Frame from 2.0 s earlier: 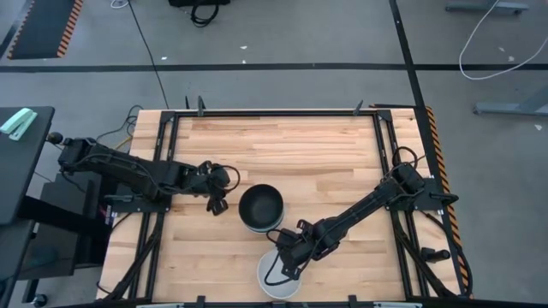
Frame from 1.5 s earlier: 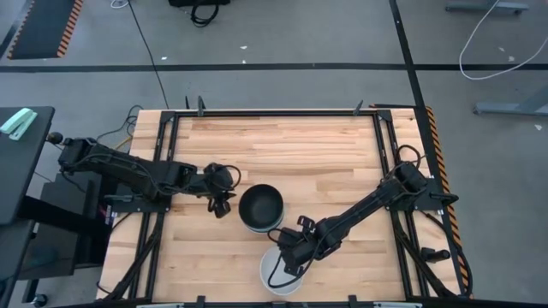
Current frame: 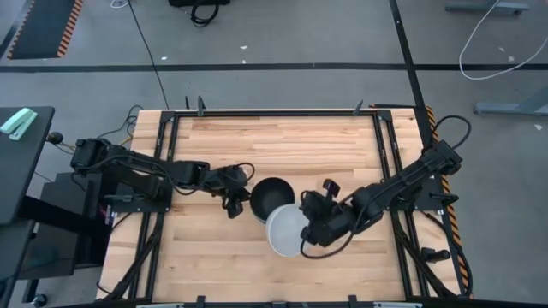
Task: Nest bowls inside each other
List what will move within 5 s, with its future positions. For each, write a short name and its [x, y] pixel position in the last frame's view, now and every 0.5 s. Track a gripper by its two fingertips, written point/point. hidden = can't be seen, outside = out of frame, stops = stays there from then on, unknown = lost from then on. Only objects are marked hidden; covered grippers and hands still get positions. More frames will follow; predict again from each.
white bowl: [290, 230] [280, 208] [280, 201] [279, 197] [277, 194] [280, 190] [281, 192] [278, 199] stops
robot's left gripper: [250, 195]/[251, 198] [252, 195]/[253, 199] [248, 191]/[248, 194] [246, 178]/[247, 181] [244, 170]/[245, 173] [243, 167]/[245, 170] [239, 156]/[241, 158] stops
robot's right gripper: [301, 208]/[302, 208] [291, 187]/[291, 187] [292, 181]/[292, 181] [291, 181]/[292, 181] [289, 178]/[289, 178] [294, 171]/[294, 171] [295, 175]/[295, 175] [292, 184]/[292, 184] [292, 184]/[292, 184] [291, 185]/[293, 181] [290, 182]/[293, 178]

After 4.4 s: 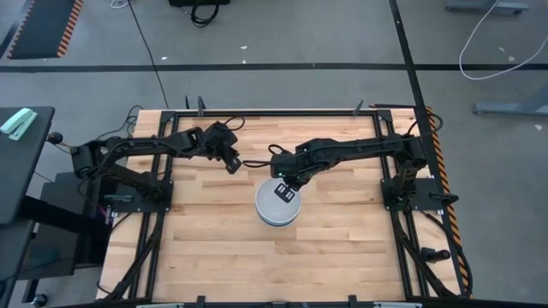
robot's left gripper: [238, 152]/[239, 154] [237, 153]/[238, 155] [231, 159]/[233, 161] [237, 165]/[238, 167] [229, 168]/[229, 170] [227, 172]/[227, 175] [224, 190]/[223, 194] [222, 210]/[221, 213] [215, 225]/[213, 228] [208, 235]/[206, 238] [208, 235]/[206, 238]
robot's right gripper: [291, 184]/[293, 182] [291, 182]/[294, 178] [292, 184]/[293, 183] [296, 196]/[297, 194] [302, 212]/[302, 211] [311, 232]/[311, 231] [322, 264]/[322, 262] [321, 292]/[320, 290] outside outside [363, 288]/[361, 287]

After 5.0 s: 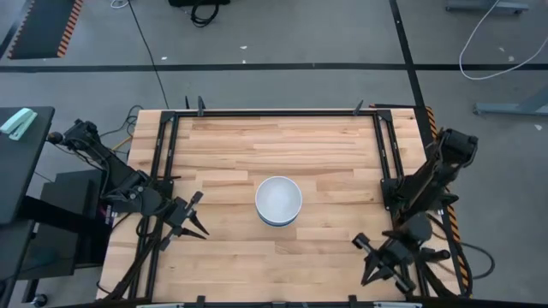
robot's left gripper: [208, 235]/[206, 238] [206, 216]/[204, 220] [201, 187]/[200, 190] [181, 173]/[179, 177] [171, 175]/[169, 179] [170, 169]/[168, 173] [176, 174]/[174, 178] [188, 184]/[187, 188] [194, 188]/[193, 192] [197, 189]/[195, 194] [198, 190]/[196, 195]
robot's right gripper: [363, 288]/[361, 287] [382, 265]/[380, 264] [388, 246]/[386, 245] [390, 237]/[389, 236] [389, 226]/[387, 225] [385, 214]/[383, 213] [386, 206]/[384, 205] [385, 207]/[383, 206] [385, 207]/[383, 206] [392, 212]/[390, 211] [403, 224]/[401, 223]

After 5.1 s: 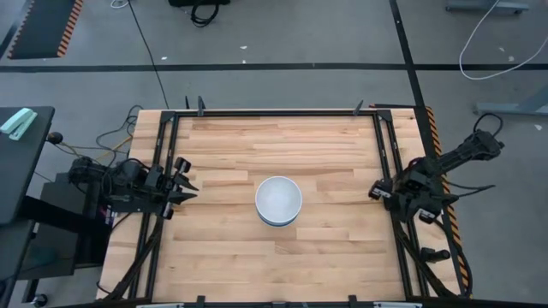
robot's right gripper: [403, 223]/[402, 222] [380, 222]/[378, 221] [358, 201]/[356, 200] [396, 197]/[395, 196] [417, 199]/[416, 198] [427, 202]/[426, 201] [444, 210]/[443, 208] [424, 206]/[423, 205] [371, 188]/[370, 187] [358, 174]/[357, 172] [353, 143]/[353, 142]

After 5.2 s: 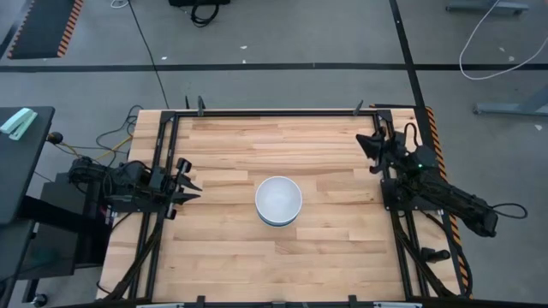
robot's left gripper: [201, 190]/[200, 195] [205, 170]/[205, 175] [207, 167]/[207, 172] [210, 172]/[211, 176] [211, 189]/[211, 193] [211, 189]/[211, 194] [212, 186]/[211, 191] stops
robot's right gripper: [355, 136]/[356, 135] [350, 136]/[351, 135] [349, 139]/[349, 138] [347, 140]/[348, 139] [344, 145]/[345, 144] [344, 144]/[344, 143] [342, 146]/[343, 145] [342, 147]/[342, 146] stops

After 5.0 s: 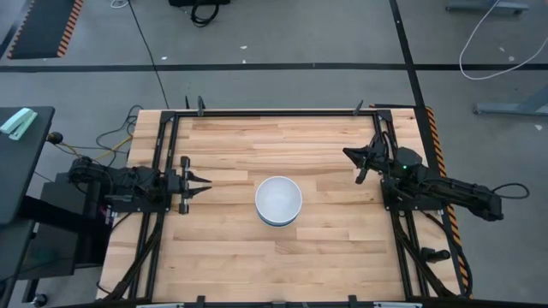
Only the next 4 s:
robot's left gripper: [212, 182]/[212, 187] [212, 183]/[211, 188] [210, 196]/[209, 200] stops

